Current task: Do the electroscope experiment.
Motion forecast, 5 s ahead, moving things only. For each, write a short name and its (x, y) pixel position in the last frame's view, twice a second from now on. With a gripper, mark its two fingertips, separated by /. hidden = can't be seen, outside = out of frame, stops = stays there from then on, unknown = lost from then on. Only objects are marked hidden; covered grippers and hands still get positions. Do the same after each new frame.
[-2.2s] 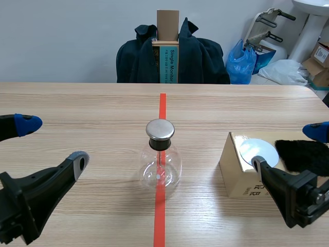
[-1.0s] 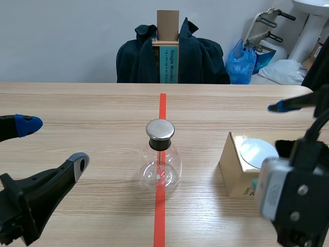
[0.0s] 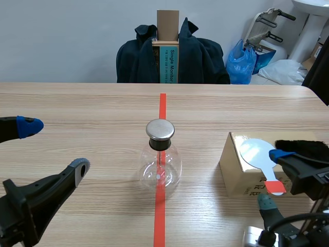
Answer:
white plastic paddle with red tape: (261, 160) (261, 160) (264, 160) (267, 160) (270, 161) (306, 92) (328, 50) hidden hidden (274, 5) (218, 79)
robot's left gripper: (42, 129)/(84, 160) (42, 129)/(84, 160) (42, 129)/(84, 160) (42, 129)/(84, 160) (62, 157)/(62, 157) (28, 140)/(28, 140) (17, 138)/(17, 138) (105, 168)/(105, 168) (120, 171)/(120, 171) (120, 171)/(120, 171) (123, 171)/(123, 171)
robot's right gripper: (261, 197)/(276, 157) (268, 194)/(285, 154) (270, 190)/(283, 160) (276, 177)/(276, 176) (287, 177)/(287, 177) outside outside outside outside outside (229, 93)/(229, 93)

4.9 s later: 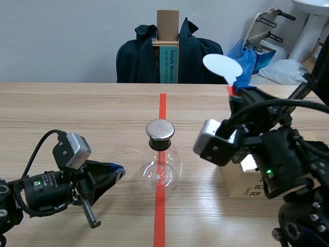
white plastic paddle with red tape: (225, 70) (203, 102) (181, 118) (163, 125) (174, 122) (200, 113) (191, 116) (172, 122) (166, 124) (178, 118) (243, 101)
robot's right gripper: (236, 85)/(237, 84) (213, 118)/(213, 117) (197, 131)/(197, 130) (179, 141)/(179, 141) (179, 140)/(180, 140) (212, 126)/(212, 125) (212, 126)/(212, 125) (187, 136)/(187, 135) (179, 141)/(180, 140) (192, 133)/(192, 132) (239, 121)/(239, 120)

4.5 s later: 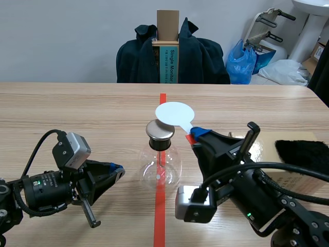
white plastic paddle with red tape: (178, 118) (243, 101) (282, 91) hidden hidden hidden (323, 158) (317, 160) (309, 163) (300, 166) (312, 164)
robot's left gripper: (123, 171)/(123, 171) (123, 171)/(123, 171) (123, 171)/(123, 171) (122, 170)/(122, 170) (75, 147)/(91, 197) (72, 152)/(90, 209) (72, 151)/(90, 209) (74, 151)/(93, 207) stops
robot's right gripper: (192, 133)/(192, 132) (239, 121)/(239, 120) outside outside outside outside outside (328, 188)/(328, 187) (323, 191)/(323, 190) (321, 190)/(322, 190) outside

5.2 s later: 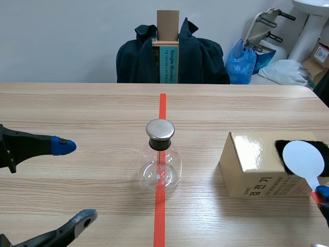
white plastic paddle with red tape: (306, 165) (309, 166) (310, 163) (307, 157) hidden hidden hidden hidden (212, 62) (207, 97) (206, 111)
robot's left gripper: (73, 151)/(93, 207) (73, 151)/(93, 207) (73, 150)/(93, 207) (73, 149)/(93, 205) (73, 148)/(93, 204) (81, 176)/(81, 177) (118, 171)/(118, 171) (126, 174)/(126, 174) stops
robot's right gripper: (322, 192)/(323, 192) outside (323, 189)/(324, 188) outside outside outside outside (301, 25)/(303, 24) (229, 82)/(230, 81) (223, 111)/(223, 111) (219, 131)/(219, 130)

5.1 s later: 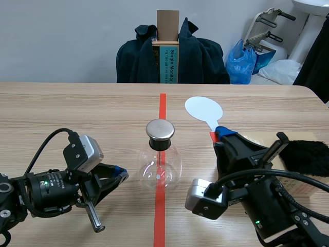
white plastic paddle with red tape: (206, 114) (184, 120) (168, 127) (172, 126) (203, 118) (191, 121) (168, 129) (164, 131) (184, 123) (199, 120) (175, 128)
robot's right gripper: (219, 130)/(220, 130) (202, 136)/(202, 136) (186, 147)/(186, 146) (186, 146)/(187, 145) (220, 132)/(220, 132) (209, 135)/(210, 135) (187, 147)/(187, 146) (182, 149)/(183, 149) (205, 137)/(205, 137) (218, 134)/(218, 133) (189, 148)/(190, 147)

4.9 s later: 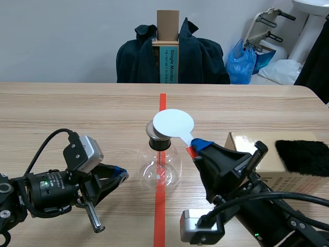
white plastic paddle with red tape: (176, 128) (172, 130) (168, 132) (164, 135) (168, 133) (201, 119) (204, 118) (179, 127) (167, 133) (191, 123) (210, 117)
robot's right gripper: (194, 145)/(195, 144) (184, 152)/(185, 151) (184, 152)/(185, 151) (184, 152)/(185, 151) (188, 149)/(188, 149) (214, 135)/(215, 134) (218, 134)/(219, 133) (197, 143)/(197, 143) (187, 150)/(187, 149) (204, 139)/(204, 139) (228, 131)/(228, 131)

